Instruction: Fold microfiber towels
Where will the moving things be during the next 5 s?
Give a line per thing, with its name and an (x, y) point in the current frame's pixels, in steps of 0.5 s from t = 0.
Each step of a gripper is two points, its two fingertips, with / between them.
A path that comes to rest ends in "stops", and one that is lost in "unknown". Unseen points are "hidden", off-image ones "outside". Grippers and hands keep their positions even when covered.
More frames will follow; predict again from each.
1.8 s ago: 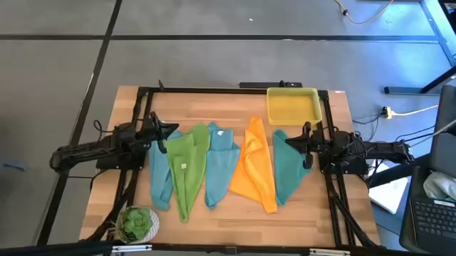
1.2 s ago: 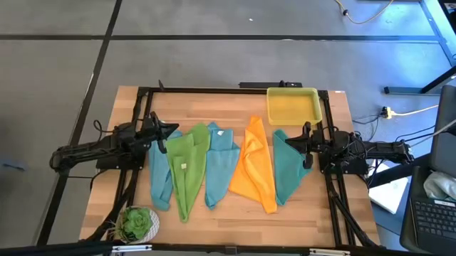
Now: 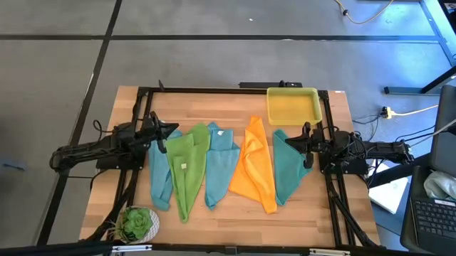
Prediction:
robot's left gripper: (179, 125)/(179, 125) (177, 122)/(177, 122) (180, 124)/(180, 124) (206, 124)/(207, 130) (187, 139)/(189, 146) (183, 153)/(181, 161) (182, 154)/(179, 162) (183, 156)/(181, 161) (186, 162)/(186, 162) (213, 164)/(213, 164) (233, 184)/(233, 184)
robot's right gripper: (285, 141)/(285, 140) (286, 140)/(286, 139) (278, 138)/(280, 130) (271, 143)/(273, 135) (271, 146)/(273, 137) (270, 151)/(272, 143) (269, 151)/(270, 142) (269, 151)/(270, 142) (269, 150)/(270, 142) (271, 144)/(273, 135) (274, 145)/(276, 136)

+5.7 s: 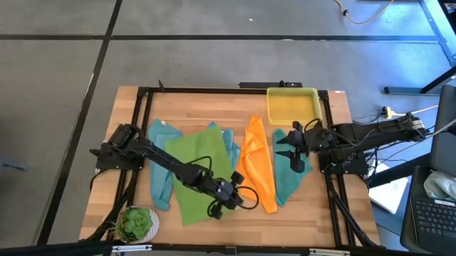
robot's left gripper: (244, 202)/(244, 202) (250, 202)/(250, 202) (251, 198)/(249, 204) (210, 219)/(207, 227) (194, 222)/(193, 230) (192, 224)/(191, 232) (192, 228)/(192, 228) (193, 227)/(193, 227) (192, 226)/(192, 226) (191, 226)/(191, 226) (189, 206)/(189, 206)
robot's right gripper: (276, 153)/(276, 144) (271, 158)/(271, 149) (269, 171)/(267, 161) (265, 191)/(262, 182) (264, 196)/(261, 187) (259, 200)/(256, 191) (259, 211)/(254, 202) (256, 213)/(250, 206) (255, 208)/(255, 207) (252, 205)/(252, 205) (249, 191)/(249, 191)

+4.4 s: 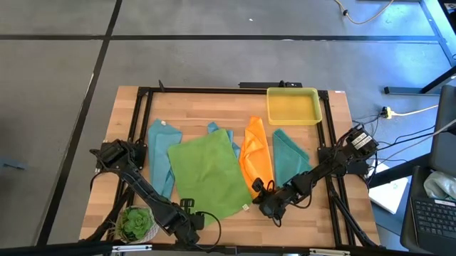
green microfiber towel: (208, 177) (207, 176) (204, 162) (204, 157) stops
robot's left gripper: (192, 226)/(192, 226) (190, 215)/(190, 215) (184, 176)/(184, 176) (173, 158)/(173, 158) (173, 156)/(173, 156) (173, 155)/(173, 156) (173, 154)/(174, 157) (175, 177)/(176, 181) (166, 186)/(166, 190) stops
robot's right gripper: (253, 203)/(253, 203) (252, 198)/(252, 198) (237, 158)/(237, 158) (230, 135)/(230, 135) (228, 132)/(228, 132) (229, 130)/(228, 128) (231, 150)/(230, 146) (214, 181)/(212, 172) (187, 192)/(184, 182) (177, 189)/(176, 180) (180, 190)/(178, 184)

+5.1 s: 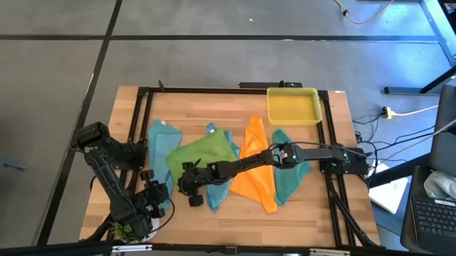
green microfiber towel: (202, 159) (204, 163) (206, 167) (208, 170) (209, 171) (209, 171) (209, 171) (209, 171) (209, 169) stops
robot's left gripper: (164, 185)/(165, 189) (164, 183)/(165, 186) (178, 200)/(178, 204) (181, 202)/(179, 207) (188, 203)/(186, 208) (188, 200)/(185, 204) (188, 199)/(185, 204) (187, 197)/(184, 201) (186, 197)/(184, 204) (187, 191)/(185, 198) (187, 189)/(186, 193)
robot's right gripper: (180, 193)/(179, 186) (192, 203)/(192, 202) (206, 206)/(205, 205) (216, 213)/(213, 205) (222, 215)/(217, 206) (218, 219)/(212, 212) (217, 211)/(215, 208) (212, 203)/(212, 202) (209, 197)/(209, 197) (210, 192)/(210, 192) (212, 189)/(212, 189)

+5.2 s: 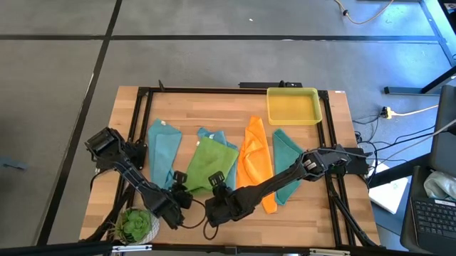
green microfiber towel: (210, 166) (211, 165) (214, 148) (215, 127) (213, 133) (217, 162) (217, 175) (216, 178) (216, 180) (216, 176) (217, 172)
robot's left gripper: (187, 189)/(186, 189) (188, 185)/(188, 185) (197, 151)/(197, 151) (189, 101)/(189, 101) (194, 128)/(194, 128) (197, 183)/(197, 183) (197, 194)/(197, 194) (194, 204)/(194, 204) (196, 207)/(196, 207) (201, 173)/(201, 173) (201, 164)/(201, 164)
robot's right gripper: (215, 188)/(214, 188) (223, 185)/(223, 185) (230, 149)/(230, 149) (238, 110)/(238, 110) (238, 138)/(238, 138) (240, 192)/(240, 192) (238, 198)/(238, 197) (238, 206)/(238, 206) (238, 207)/(238, 207) (240, 172)/(240, 172) (240, 162)/(240, 160)

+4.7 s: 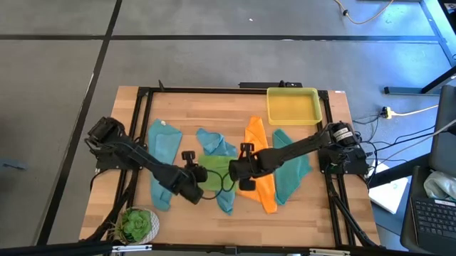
robot's left gripper: (201, 168)/(201, 168) (202, 161)/(202, 161) (203, 151)/(204, 156) (201, 149)/(202, 156) (193, 172)/(194, 179) (189, 177)/(191, 184) (187, 180)/(189, 188) stops
robot's right gripper: (241, 166)/(241, 166) (239, 161)/(239, 158) (240, 160)/(241, 154) (235, 191)/(233, 185) (219, 196)/(217, 182) (216, 188)/(214, 177) (216, 182)/(216, 177) (217, 183)/(216, 181) (214, 186)/(213, 181) (210, 189)/(209, 180) (209, 186)/(209, 175)

